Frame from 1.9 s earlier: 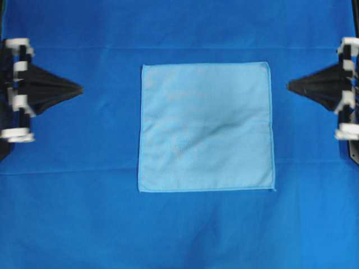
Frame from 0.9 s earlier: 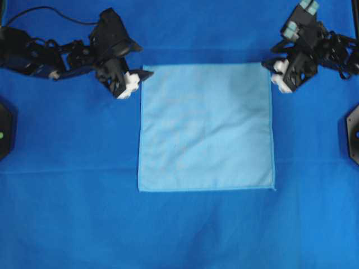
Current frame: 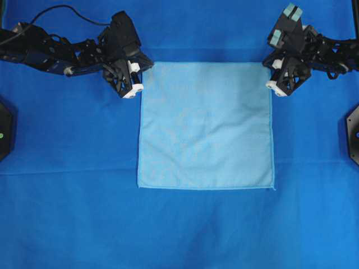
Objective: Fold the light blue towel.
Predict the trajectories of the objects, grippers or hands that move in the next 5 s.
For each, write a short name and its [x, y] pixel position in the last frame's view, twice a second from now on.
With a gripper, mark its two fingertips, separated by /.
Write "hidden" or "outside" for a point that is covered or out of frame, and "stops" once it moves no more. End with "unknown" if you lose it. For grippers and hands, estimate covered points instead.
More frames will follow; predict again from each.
light blue towel: [206, 126] [205, 123] [204, 129] [204, 142] [204, 155] [204, 155] [205, 156] [205, 156] [205, 155] [204, 153] [205, 146]
robot's left gripper: [150, 61]/[151, 66] [148, 57]/[150, 61] [147, 61]/[149, 66] [147, 120]/[148, 125] [148, 169]/[148, 174] [152, 174]/[151, 187] [155, 153]/[153, 182] [155, 112]/[156, 140] [147, 113]/[149, 139] [145, 126]/[145, 130] [147, 124]/[147, 128]
robot's right gripper: [264, 70]/[269, 62] [262, 62]/[267, 54] [266, 68]/[271, 60] [266, 117]/[269, 108] [268, 161]/[270, 152] [263, 168]/[265, 158] [261, 168]/[268, 139] [258, 133]/[269, 105] [255, 134]/[266, 108] [258, 125]/[262, 117] [259, 122]/[263, 113]

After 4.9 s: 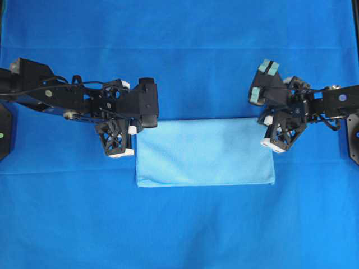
light blue towel: [205, 152] [208, 119] [209, 106] [207, 98] [197, 95] [206, 99] [238, 101] [225, 108] [208, 109] [205, 110] [197, 111]
robot's left gripper: [146, 125]/[146, 130] [144, 113]/[145, 118] [136, 96]/[137, 102] [159, 136]/[158, 142] [197, 163]/[195, 170] [208, 166]/[207, 172] [252, 175]/[251, 181] [210, 174]/[209, 180] [187, 174]/[186, 179] [186, 167]/[184, 182] [169, 153]/[161, 188]
robot's right gripper: [258, 124]/[262, 116] [268, 100]/[273, 90] [278, 86]/[283, 76] [249, 43]/[256, 32] [194, 17]/[199, 6] [198, 20]/[204, 9] [246, 28]/[252, 18] [209, 40]/[214, 30] [189, 42]/[193, 32] [186, 50]/[196, 25] [191, 49]/[204, 18]

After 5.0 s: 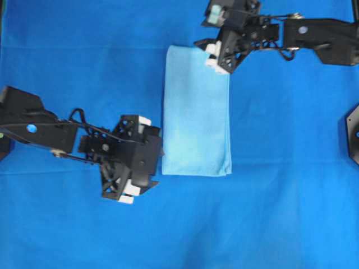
light blue towel: [197, 112] [197, 112] [197, 112] [197, 112] [197, 112] [197, 112] [196, 111] [196, 110] [197, 104] [197, 101] [197, 120]
robot's left gripper: [168, 153]/[161, 188] [145, 114]/[141, 151] [109, 82]/[109, 118] [115, 82]/[117, 117] [147, 45]/[157, 75] [163, 37]/[175, 62] [166, 39]/[177, 61] [170, 50]/[171, 53] [170, 39]/[172, 43] [169, 37]/[171, 41] [168, 103]/[168, 107]
robot's right gripper: [192, 48]/[205, 17] [232, 74]/[244, 40] [258, 90]/[268, 56] [255, 89]/[265, 55] [236, 61]/[252, 32] [218, 65]/[233, 40] [215, 63]/[229, 40] [220, 58]/[225, 49] [225, 46]/[231, 37] [225, 44]/[231, 35] [226, 96]/[231, 86]

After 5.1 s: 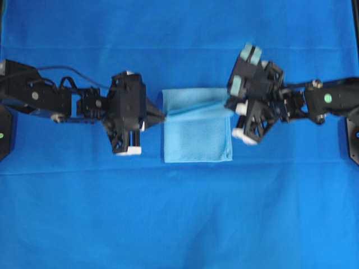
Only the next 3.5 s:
robot's left gripper: [167, 118]/[167, 123] [167, 144]/[166, 148] [169, 136]/[168, 149] [171, 128]/[168, 156] [161, 144]/[154, 175] [112, 116]/[105, 152] [60, 93]/[56, 127] [54, 90]/[53, 122]
robot's right gripper: [227, 108]/[231, 97] [227, 129]/[231, 118] [220, 138]/[228, 117] [217, 145]/[227, 115] [231, 162]/[240, 127] [264, 138]/[272, 99] [303, 115]/[310, 77] [307, 114]/[315, 80]

